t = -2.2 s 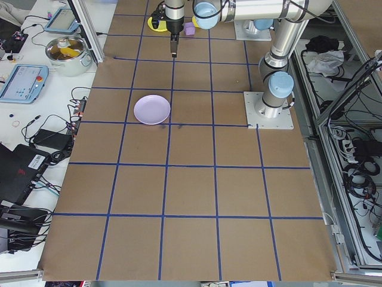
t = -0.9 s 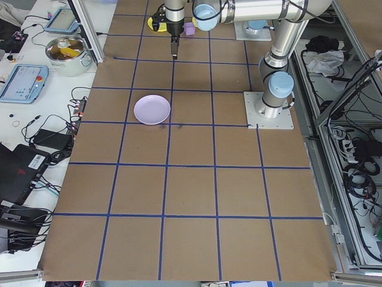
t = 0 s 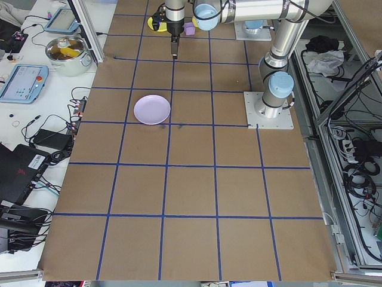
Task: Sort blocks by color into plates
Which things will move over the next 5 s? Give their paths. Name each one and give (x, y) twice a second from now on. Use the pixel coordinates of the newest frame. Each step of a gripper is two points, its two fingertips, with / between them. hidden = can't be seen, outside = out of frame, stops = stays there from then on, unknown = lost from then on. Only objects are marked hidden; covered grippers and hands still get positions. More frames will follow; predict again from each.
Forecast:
purple block: (189, 29) (189, 29) (189, 29) (189, 29) (189, 29) (189, 29) (189, 29) (190, 29) (191, 35) (192, 44) (193, 53)
yellow block: (198, 21) (198, 21) (191, 21) (178, 22) (165, 22) (163, 23) stops
right gripper: (201, 23)/(195, 19) (200, 23)/(195, 19) (193, 23)/(188, 19) (180, 23)/(176, 19) (167, 23)/(163, 19) (169, 20)/(165, 16) (175, 18)/(170, 15) (189, 26)/(182, 25) (194, 35)/(187, 33) (195, 45)/(189, 42) (196, 55)/(191, 50)

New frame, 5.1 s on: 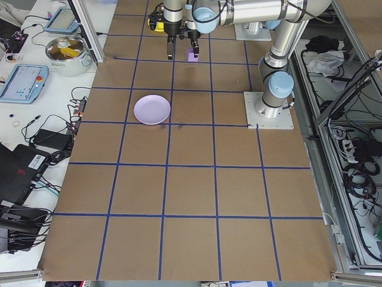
purple block: (193, 55) (192, 64) (191, 71) (191, 71) (191, 71) (191, 71) (191, 71) (191, 71) (191, 71) (191, 70) (178, 82)
left gripper: (170, 60)/(170, 56) (171, 60)/(171, 56) (174, 61)/(174, 56) (182, 63)/(182, 59) (188, 66)/(186, 61) (191, 68)/(189, 64) (194, 71)/(191, 66) (194, 73)/(191, 68) (193, 74)/(191, 68) (192, 72)/(190, 67) (178, 84)/(176, 79)

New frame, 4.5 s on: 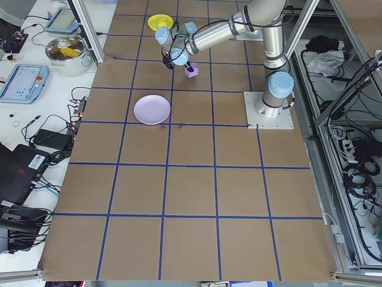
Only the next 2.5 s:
purple block: (191, 70) (178, 82) (165, 94) (155, 104) (152, 107) (150, 106)
left gripper: (192, 72)/(190, 67) (178, 84)/(176, 79) (164, 96)/(162, 91) (153, 105)/(152, 100) (151, 101)/(149, 95) (150, 80)/(150, 74)

